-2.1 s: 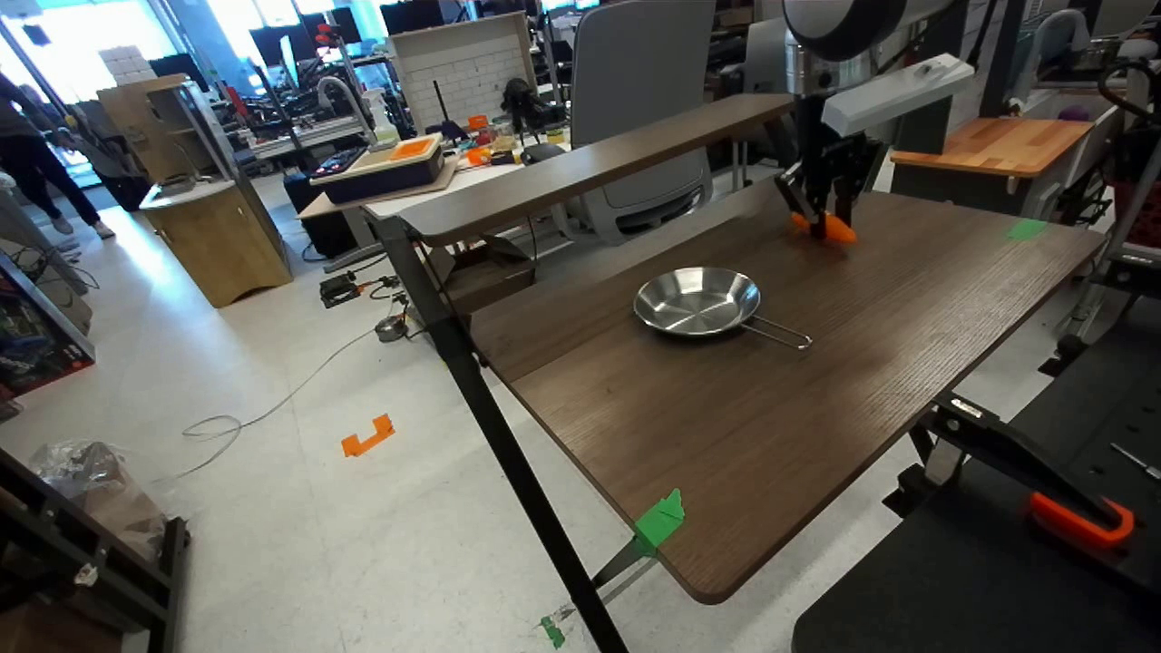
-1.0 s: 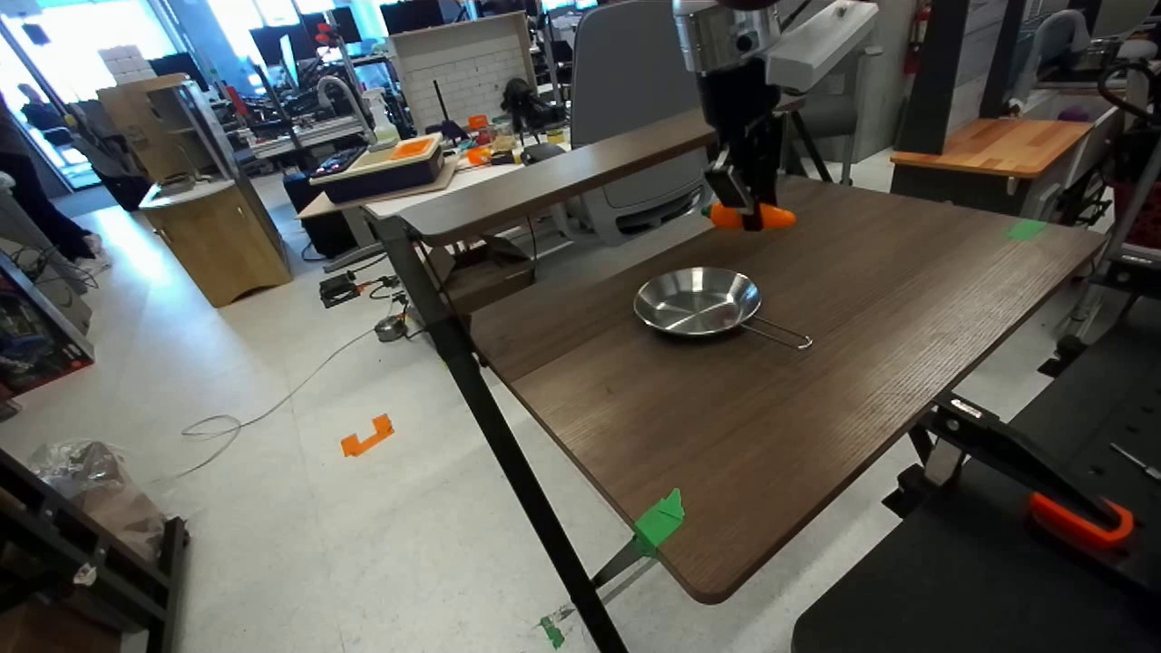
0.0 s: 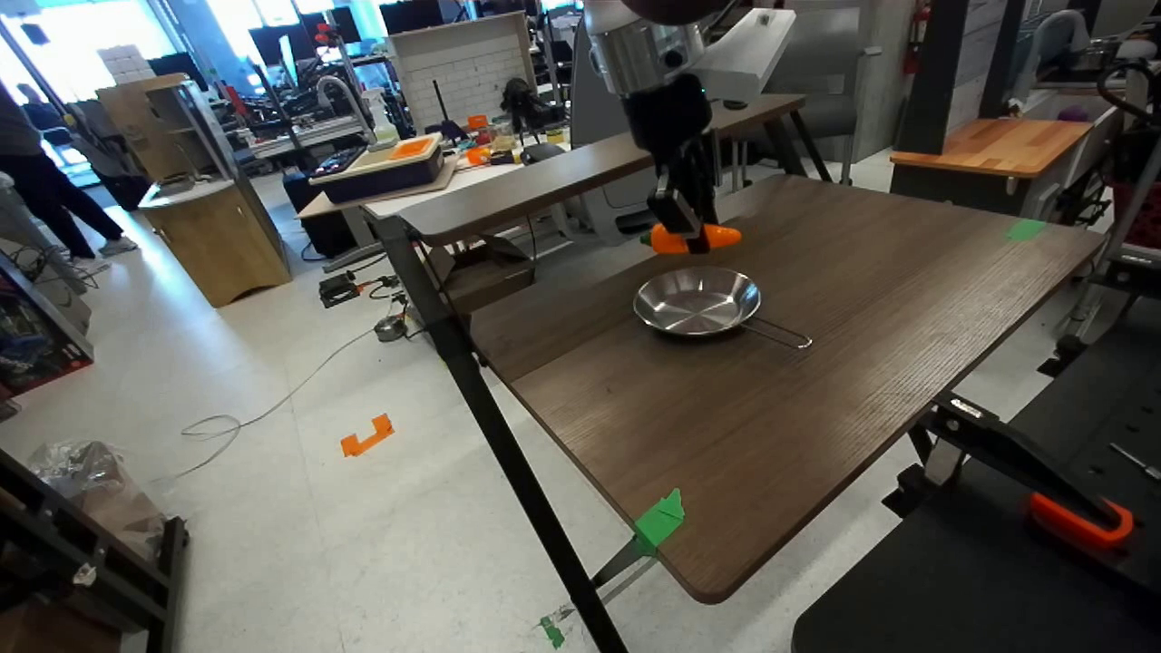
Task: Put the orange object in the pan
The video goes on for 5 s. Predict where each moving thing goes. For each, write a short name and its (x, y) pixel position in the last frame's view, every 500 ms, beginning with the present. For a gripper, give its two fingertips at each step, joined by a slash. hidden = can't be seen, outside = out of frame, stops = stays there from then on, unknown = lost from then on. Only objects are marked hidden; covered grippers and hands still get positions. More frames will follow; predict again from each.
orange toy carrot: (693, 238) (682, 257) (674, 267) (667, 279) (677, 281) (692, 290) (697, 300) stops
gripper: (709, 231)/(701, 248) (698, 251)/(690, 269) (692, 258)/(683, 277) (683, 273)/(674, 292) (693, 272)/(683, 291) (712, 282)/(701, 302) (725, 273)/(708, 307) (726, 273)/(708, 307) (726, 273)/(708, 307) (728, 260)/(701, 312) (718, 244)/(684, 296)

